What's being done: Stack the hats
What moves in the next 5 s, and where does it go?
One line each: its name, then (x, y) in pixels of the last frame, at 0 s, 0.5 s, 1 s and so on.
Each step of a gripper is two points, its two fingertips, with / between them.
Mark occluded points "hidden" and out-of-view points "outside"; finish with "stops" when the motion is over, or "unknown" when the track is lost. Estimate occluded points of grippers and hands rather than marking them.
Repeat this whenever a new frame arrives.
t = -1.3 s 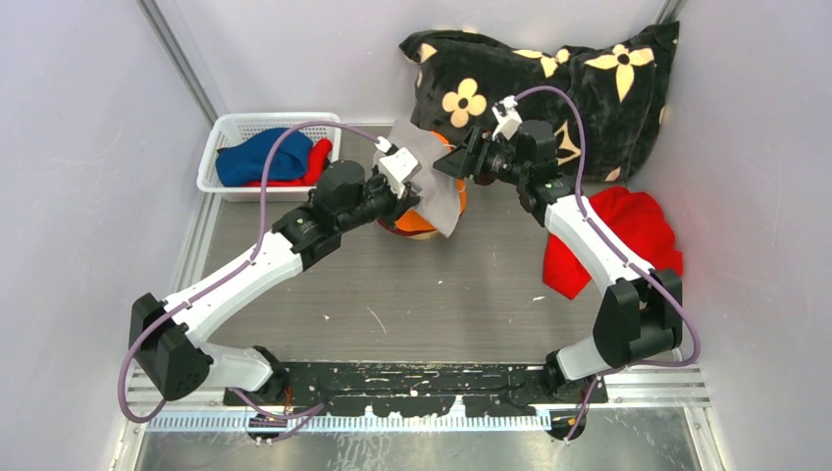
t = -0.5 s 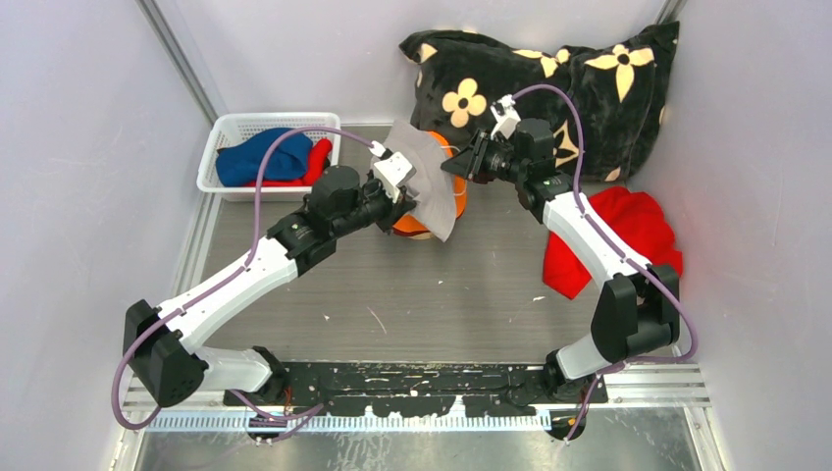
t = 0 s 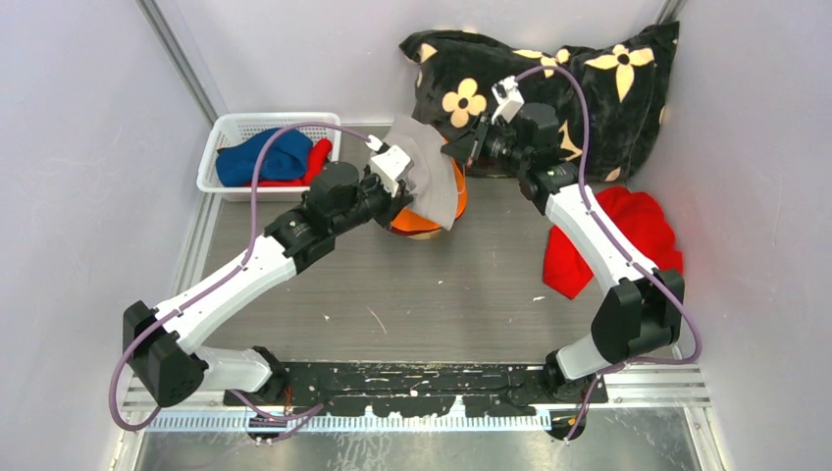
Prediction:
grey bucket hat: (420, 170) (399, 154) (379, 138) (358, 121) (378, 134) (399, 150) (418, 174) stops
robot's left gripper: (409, 192)/(412, 194) (387, 147)/(399, 154) (350, 128)/(370, 138) (303, 119)/(335, 127) (306, 124)/(337, 129) (321, 130)/(350, 135) (326, 130)/(355, 135) (333, 135)/(361, 141) (331, 159)/(356, 159) (358, 170)/(376, 165) (367, 180)/(381, 172)
robot's right gripper: (444, 148)/(444, 148) (431, 101)/(431, 101) (381, 72)/(381, 72) (352, 75)/(352, 75) (377, 110)/(377, 110) (433, 122)/(433, 122) (464, 155)/(464, 155) (474, 162)/(474, 162) (472, 177)/(472, 177) stops

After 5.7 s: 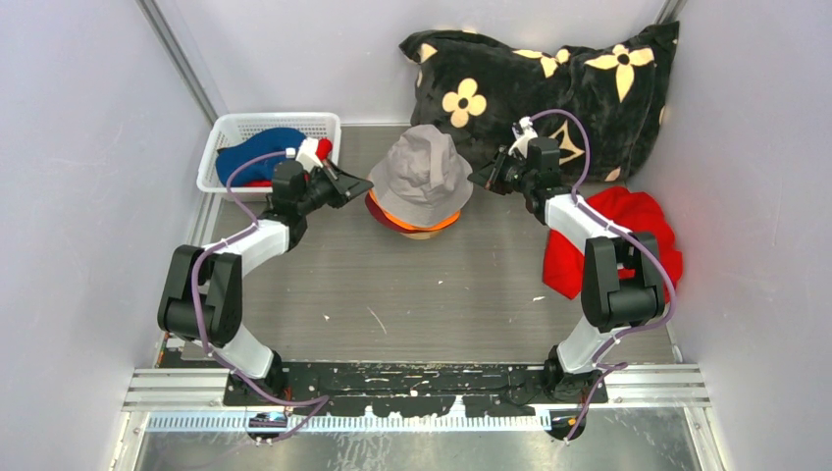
blue bucket hat: (265, 156) (265, 156) (265, 156) (265, 156) (265, 156) (265, 156) (270, 155) (277, 142) (304, 94) (368, 97) (419, 150)
robot's left gripper: (370, 183)/(370, 183) (363, 189)/(364, 189) (355, 203)/(356, 203) (343, 183)/(347, 181) (305, 149)/(327, 138) (257, 180)/(277, 163) (245, 178)/(263, 161) (262, 151)/(262, 151) (287, 75)/(288, 75) (355, 71)/(356, 72) (400, 124)/(400, 125)
robot's right gripper: (472, 177)/(472, 177) (469, 186)/(469, 186) (469, 186)/(469, 186) (462, 183)/(462, 183) (463, 171)/(492, 174) (475, 161)/(507, 164) (475, 161)/(507, 165) (475, 161)/(507, 165) (473, 161)/(505, 164) (464, 158)/(493, 157) (460, 140)/(484, 134)

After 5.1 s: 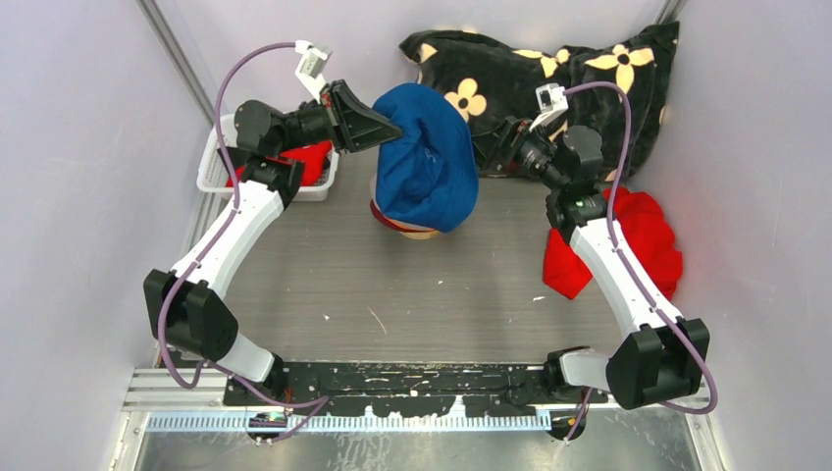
blue bucket hat: (426, 159) (426, 165) (425, 170) (422, 172) (419, 174) (407, 168) (361, 148) (370, 142) (394, 134) (419, 133) (430, 142)
robot's left gripper: (402, 128)/(402, 128) (408, 135)/(408, 136) (404, 136)/(404, 137) (400, 135)/(400, 135) (399, 135)/(399, 135) (391, 122)/(391, 122) (341, 85)/(341, 85) (348, 101)/(348, 101) (369, 90)/(370, 89) (381, 89)/(388, 84) (373, 99)/(383, 94)
robot's right gripper: (460, 139)/(484, 134) (472, 126)/(501, 127) (463, 134)/(488, 134) (450, 149)/(464, 148) (452, 158)/(453, 157) (448, 144)/(448, 144) (394, 126)/(394, 126) (399, 124)/(399, 124) (436, 116)/(436, 116) (464, 124)/(464, 124) (471, 155)/(471, 155)

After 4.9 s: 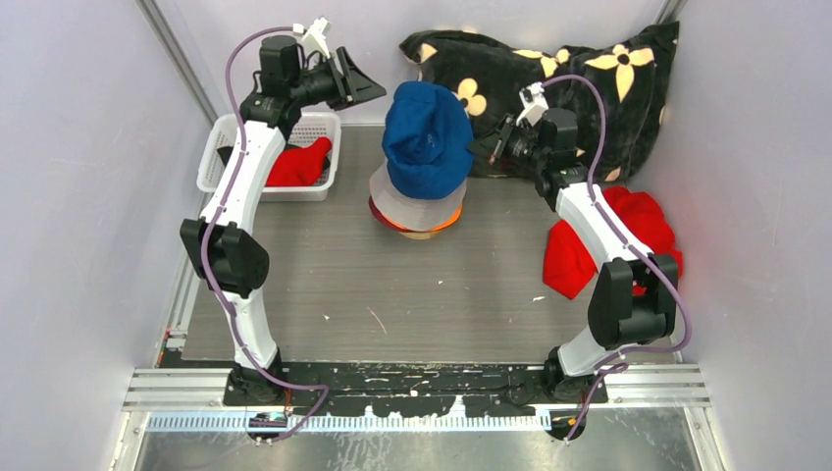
blue bucket hat: (428, 140) (438, 149) (443, 155) (446, 156) (446, 156) (447, 156) (441, 159) (431, 164) (426, 170) (421, 175) (419, 178)
robot's left gripper: (375, 94)/(385, 90) (371, 108)/(381, 103) (386, 125)/(395, 120) (404, 134)/(413, 130) (407, 144)/(417, 140) (415, 140)/(419, 139) (413, 137)/(414, 137) (377, 154)/(377, 154) (381, 164)/(381, 163) (371, 181)/(372, 181) (370, 185)/(370, 185)
robot's right gripper: (470, 146)/(470, 146) (476, 167)/(476, 167) (479, 177)/(479, 177) (479, 184)/(479, 184) (478, 184)/(478, 184) (478, 185)/(478, 185) (480, 183)/(480, 183) (480, 176)/(480, 176) (475, 186)/(475, 186) (469, 186)/(469, 186) (467, 185)/(467, 185)

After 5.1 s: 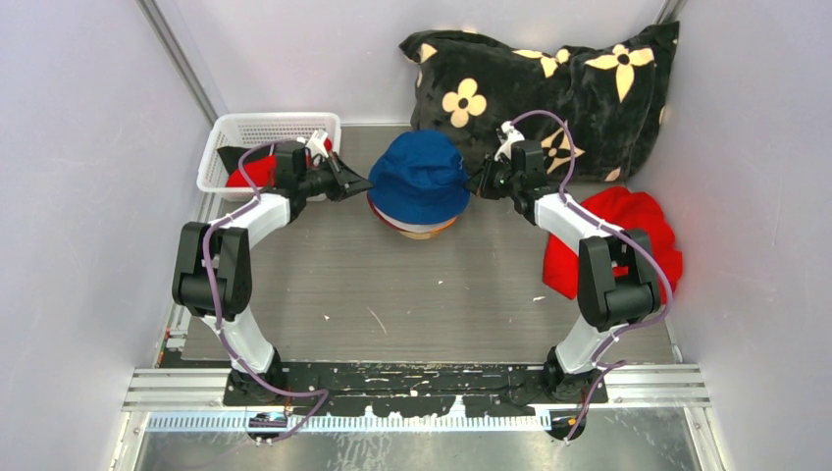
red bucket hat: (287, 167) (287, 167) (287, 167) (288, 165) (300, 147) (359, 68) (393, 109) (401, 117) (391, 115) (377, 110) (376, 114)
robot's left gripper: (369, 185)/(370, 184) (329, 176)/(339, 170) (297, 144)/(316, 139) (304, 168)/(316, 166) (306, 137)/(308, 137) (330, 50)/(331, 50) (375, 81)/(376, 81) (386, 90)/(386, 90) (386, 91)/(387, 91) (358, 75)/(359, 75) (355, 89)/(356, 88)
robot's right gripper: (468, 185)/(468, 185) (477, 170)/(510, 175) (483, 157)/(518, 162) (483, 158)/(518, 163) (483, 156)/(518, 160) (469, 145)/(500, 143) (452, 137)/(474, 127) (440, 132)/(451, 120) (426, 131)/(426, 129) (415, 119)/(415, 119) (407, 126)/(407, 126)

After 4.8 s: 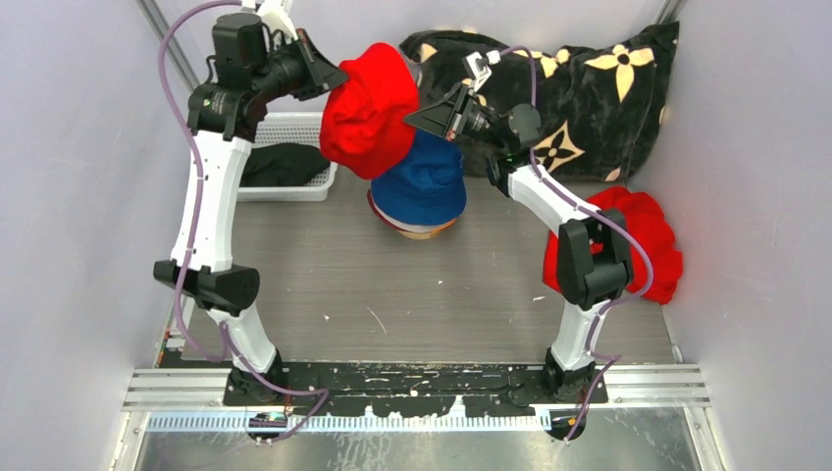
red bucket hat: (370, 112) (389, 119) (407, 126) (411, 128) (419, 140) (422, 162) (421, 170) stops
robot's left gripper: (347, 76)/(348, 76) (371, 97)/(372, 96) (378, 88)/(379, 88) (381, 87)/(382, 87) (386, 96)/(387, 96) (389, 106)/(395, 104) (341, 110)/(356, 106) (357, 138)/(371, 134) (372, 135)/(383, 131) (378, 148)/(388, 143) (378, 153)/(388, 148)
robot's right gripper: (403, 118)/(403, 118) (438, 130)/(438, 130) (448, 123)/(448, 123) (453, 124)/(453, 124) (457, 141)/(457, 141) (465, 152)/(465, 152) (465, 168)/(465, 168) (463, 178)/(463, 178) stops

